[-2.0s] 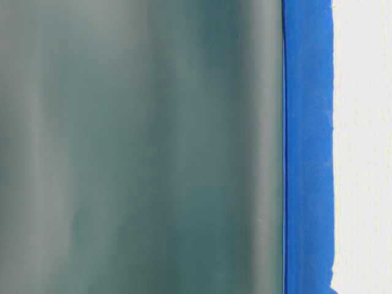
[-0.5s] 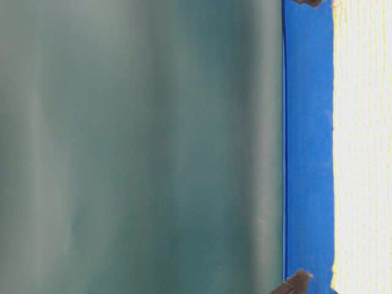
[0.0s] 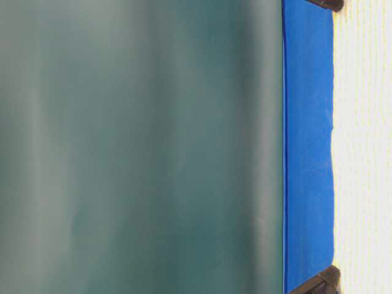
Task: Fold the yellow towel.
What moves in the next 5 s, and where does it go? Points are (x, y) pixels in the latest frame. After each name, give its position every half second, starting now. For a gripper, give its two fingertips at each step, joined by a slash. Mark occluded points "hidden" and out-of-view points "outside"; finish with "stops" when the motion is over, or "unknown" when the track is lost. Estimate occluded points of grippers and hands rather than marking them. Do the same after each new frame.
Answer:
yellow checked towel: (364, 147) (363, 146) (348, 148) (344, 149) (349, 145) (374, 135) (384, 141) stops
left gripper: (339, 272)/(335, 268) (339, 271)/(335, 266) (304, 280)/(300, 276) (291, 279)/(287, 274) outside outside outside outside outside outside outside
right gripper: (342, 7)/(338, 10) (339, 7)/(335, 11) (312, 16)/(307, 21) (303, 17)/(298, 21) outside outside outside outside outside outside outside

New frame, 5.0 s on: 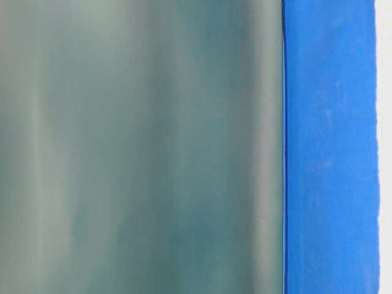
yellow checked towel: (385, 138) (385, 137) (376, 137) (358, 141) (340, 150) (323, 148) (313, 79) (317, 62) (329, 76) (347, 121) (352, 135)
left gripper: outside outside outside outside outside (283, 218)/(275, 210) (286, 49)/(280, 45) (313, 5)/(308, 2) (348, 33)/(342, 28) (379, 117)/(370, 111) (390, 146)/(385, 141)
right gripper: outside outside outside outside outside (236, 54)/(232, 58) (222, 98)/(219, 102) (229, 104)/(225, 108) (241, 107)/(237, 111) (247, 135)/(243, 139) (257, 147)/(252, 151)

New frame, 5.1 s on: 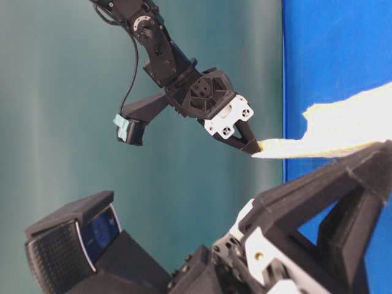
yellow checked towel: (352, 136) (349, 156) (349, 156) (349, 156) (349, 156) (349, 156) (349, 156) (347, 155) stops
left gripper: (391, 148)/(388, 143) (391, 171)/(386, 146) (316, 198)/(294, 185) (258, 213)/(247, 206) (268, 204)/(261, 199) (296, 192)/(290, 190) (312, 183)/(309, 181) (305, 186)/(302, 184) (295, 187)/(292, 184) (292, 190)/(288, 187) (297, 196)/(292, 192)
right gripper: (260, 149)/(255, 153) (262, 157)/(256, 161) (246, 129)/(239, 133) (239, 94)/(233, 98) (264, 102)/(257, 106) (303, 119)/(297, 122) (313, 121)/(309, 125) (307, 120)/(303, 124) (296, 121)/(291, 125) (295, 118)/(290, 123) (310, 109)/(305, 114)

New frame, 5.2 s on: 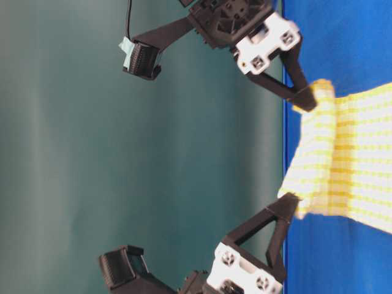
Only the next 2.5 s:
yellow checked towel: (346, 156) (360, 155) (370, 158) stops
left gripper: (300, 198)/(293, 194) (336, 211)/(329, 204) (388, 245)/(378, 236) (391, 252)/(389, 245) (391, 254)/(390, 246) (391, 241)/(390, 232)
right gripper: (316, 105)/(311, 111) (354, 100)/(347, 108) (374, 96)/(366, 105) (391, 95)/(387, 102) (391, 96)/(391, 101) (391, 91)/(391, 100)

